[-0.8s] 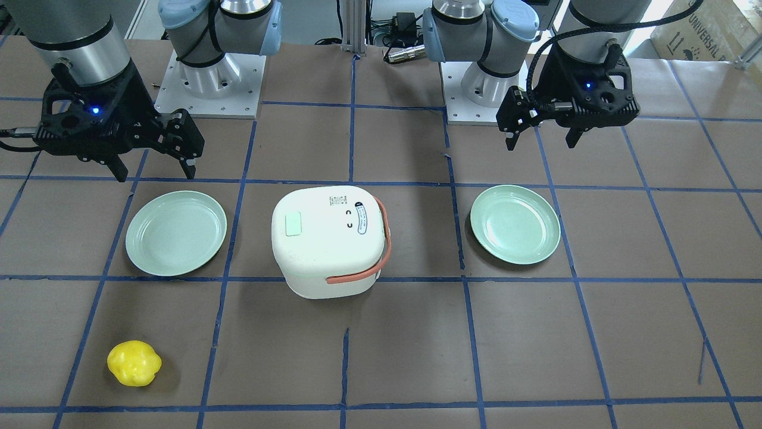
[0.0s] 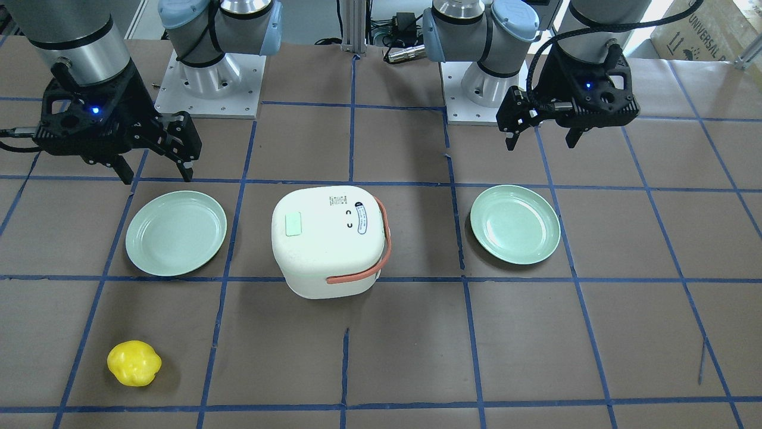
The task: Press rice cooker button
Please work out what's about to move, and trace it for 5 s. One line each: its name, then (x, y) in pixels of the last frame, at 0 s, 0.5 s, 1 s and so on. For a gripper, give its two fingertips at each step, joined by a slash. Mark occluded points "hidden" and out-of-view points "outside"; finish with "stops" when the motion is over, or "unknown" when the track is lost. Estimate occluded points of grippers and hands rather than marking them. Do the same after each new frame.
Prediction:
robot's right gripper: (189, 181)/(149, 183) (218, 189)/(218, 189) (258, 194)/(258, 194) (276, 198)/(275, 198) (284, 212)/(284, 212) (284, 221)/(284, 221) (291, 231)/(291, 231) (293, 242)/(293, 242) (291, 240)/(291, 240) (289, 236)/(289, 236) (288, 232)/(288, 233)

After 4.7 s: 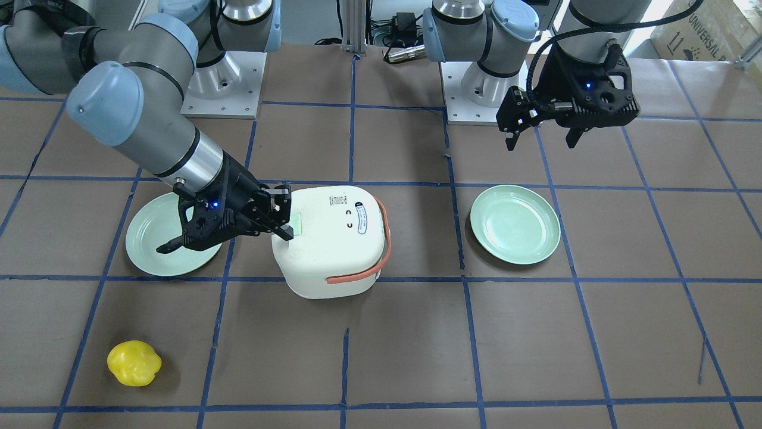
white rice cooker lid: (327, 224) (327, 224) (327, 224) (336, 219) (351, 209) (367, 198) (375, 193) stops
robot's right gripper: (288, 235)/(288, 235) (289, 229)/(289, 229) (290, 229)/(290, 229) (290, 231)/(290, 231) (281, 226)/(278, 227) (257, 176)/(215, 187) (215, 154)/(154, 160) (201, 155)/(139, 158) (173, 156)/(109, 153) (188, 157)/(126, 158) (184, 161)/(121, 162)

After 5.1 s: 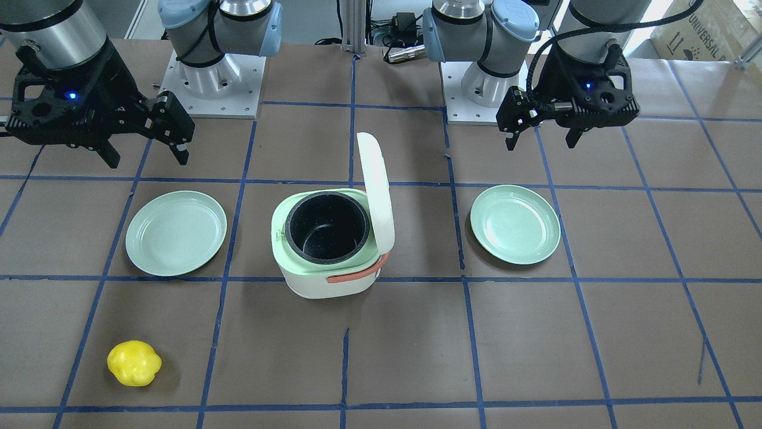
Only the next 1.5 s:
robot's right gripper: (183, 161)/(119, 163) (179, 162)/(114, 166) (177, 163)/(111, 167) (174, 169)/(108, 173)

